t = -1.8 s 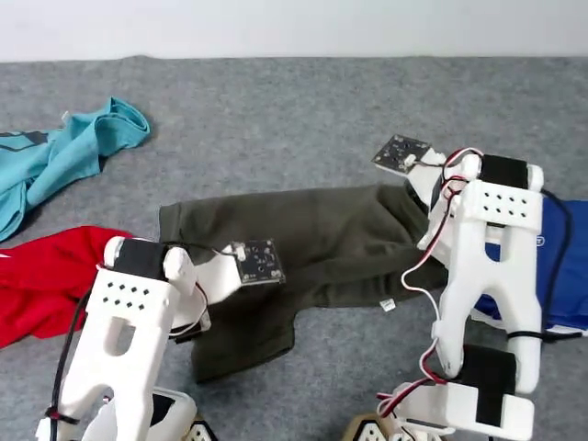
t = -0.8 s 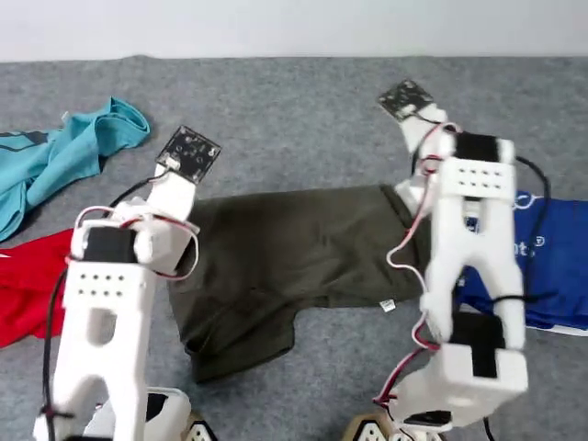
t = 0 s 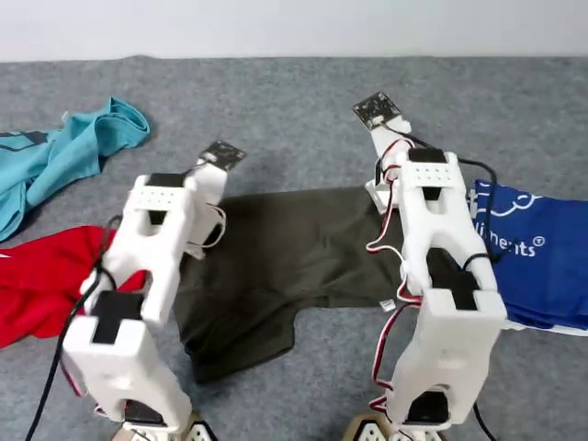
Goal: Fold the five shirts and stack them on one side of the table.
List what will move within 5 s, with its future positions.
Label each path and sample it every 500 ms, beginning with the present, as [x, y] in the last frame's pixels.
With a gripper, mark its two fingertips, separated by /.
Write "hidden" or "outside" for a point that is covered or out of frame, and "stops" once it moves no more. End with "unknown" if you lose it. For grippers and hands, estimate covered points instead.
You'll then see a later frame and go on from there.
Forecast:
left gripper: [197, 223]/[190, 244] [204, 226]/[200, 233] [198, 216]/[190, 233] [199, 212]/[193, 226] [201, 207]/[195, 219] [188, 206]/[183, 216] [114, 215]/[112, 230] [41, 225]/[40, 244] outside outside outside
right gripper: [389, 194]/[393, 204] [439, 188]/[443, 196] [435, 186]/[441, 195] [443, 187]/[449, 198] [450, 188]/[456, 201] [447, 191]/[454, 206] [404, 200]/[414, 216] [360, 209]/[373, 226] [257, 289]/[279, 298] [225, 303]/[249, 310] [207, 313]/[226, 318]

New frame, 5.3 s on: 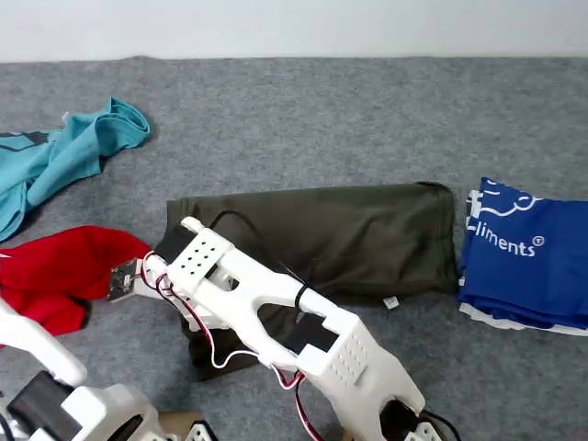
right gripper: [208, 314]/[217, 317] [219, 296]/[227, 299] [236, 263]/[247, 270] [229, 270]/[248, 281] [208, 302]/[229, 311] [220, 302]/[228, 306] [233, 269]/[241, 274] [243, 248]/[250, 253] [256, 237]/[264, 243] [263, 241]/[271, 248] [235, 248]/[254, 261]

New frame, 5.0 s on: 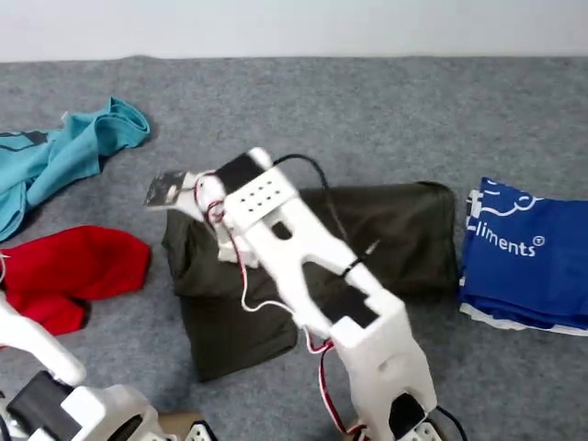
right gripper: [235, 248]/[254, 261] [249, 237]/[260, 246] [222, 251]/[237, 260] [201, 269]/[214, 276] [205, 234]/[214, 241] [209, 237]/[225, 247] [214, 290]/[236, 299] [217, 341]/[243, 346] [212, 359]/[234, 360] [213, 344]/[221, 345] [223, 302]/[231, 305]

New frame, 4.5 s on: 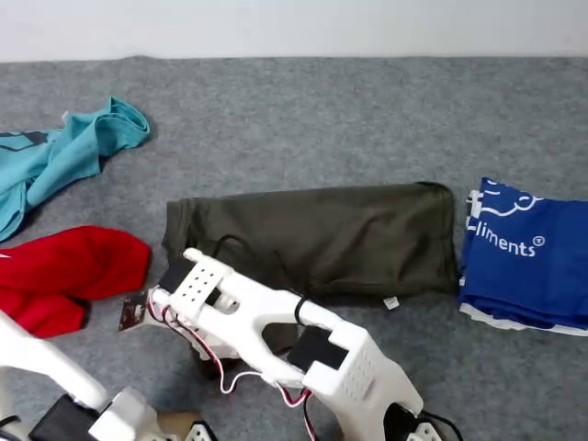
dark olive shirt: [300, 260] [305, 253] [311, 245] stops
right gripper: [213, 344]/[221, 345] [223, 302]/[231, 305] [232, 261]/[240, 266] [232, 236]/[240, 242] [226, 243]/[239, 251] [207, 266]/[223, 276] [240, 242]/[252, 252] [300, 217]/[311, 233] [360, 193]/[371, 213] [395, 204]/[402, 226] [413, 213]/[417, 232]

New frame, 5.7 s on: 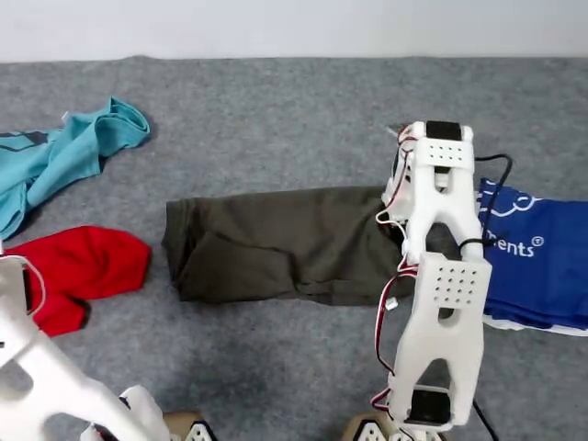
dark olive shirt: [308, 245] [285, 246] [252, 246] [247, 246] [243, 245] stops
right gripper: [400, 220]/[403, 229] [313, 219]/[320, 225] [235, 228]/[242, 233] [228, 219]/[235, 225] [221, 211]/[229, 217] [199, 218]/[206, 223] [200, 213]/[207, 219] [217, 227]/[224, 233] [216, 231]/[226, 239] [224, 214]/[236, 226] [256, 202]/[267, 218]

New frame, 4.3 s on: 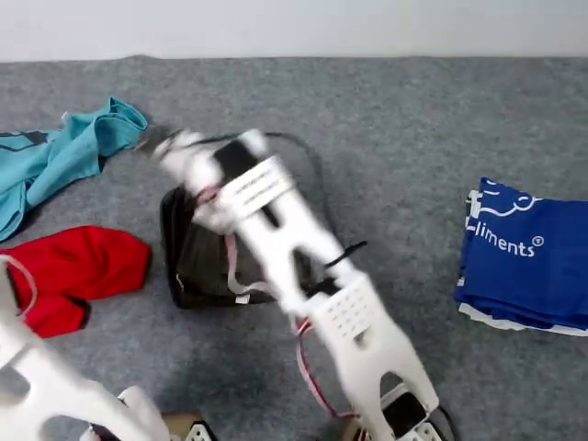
left gripper: outside outside [192, 251]/[181, 281] [187, 279]/[181, 293] [161, 281]/[154, 298] [175, 250]/[168, 269] [189, 219]/[182, 241] [188, 214]/[182, 232] [183, 214]/[178, 228] [178, 215]/[174, 224] [173, 217]/[168, 229]
right gripper: [211, 219]/[224, 230] [243, 207]/[255, 222] [272, 197]/[282, 213] [285, 195]/[291, 203] stops

